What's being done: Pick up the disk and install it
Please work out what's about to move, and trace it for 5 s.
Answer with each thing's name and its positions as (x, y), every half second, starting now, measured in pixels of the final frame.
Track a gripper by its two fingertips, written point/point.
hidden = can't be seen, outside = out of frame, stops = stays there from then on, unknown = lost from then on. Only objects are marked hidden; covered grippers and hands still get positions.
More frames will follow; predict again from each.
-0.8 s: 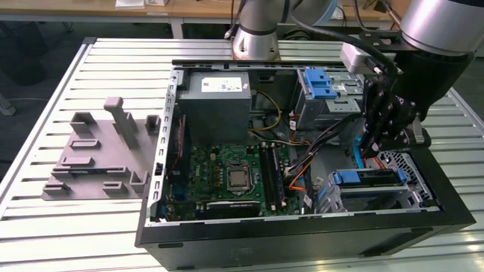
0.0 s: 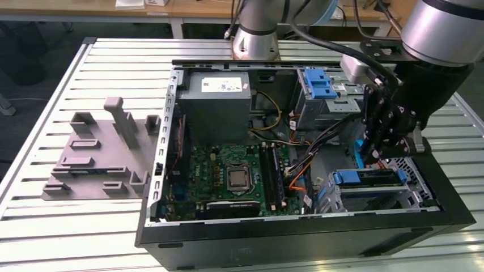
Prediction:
gripper: (367, 153)/(370, 161) (368, 156)/(371, 163) (369, 158)/(371, 162) (371, 161)/(372, 164) (372, 165)/(374, 168) stops

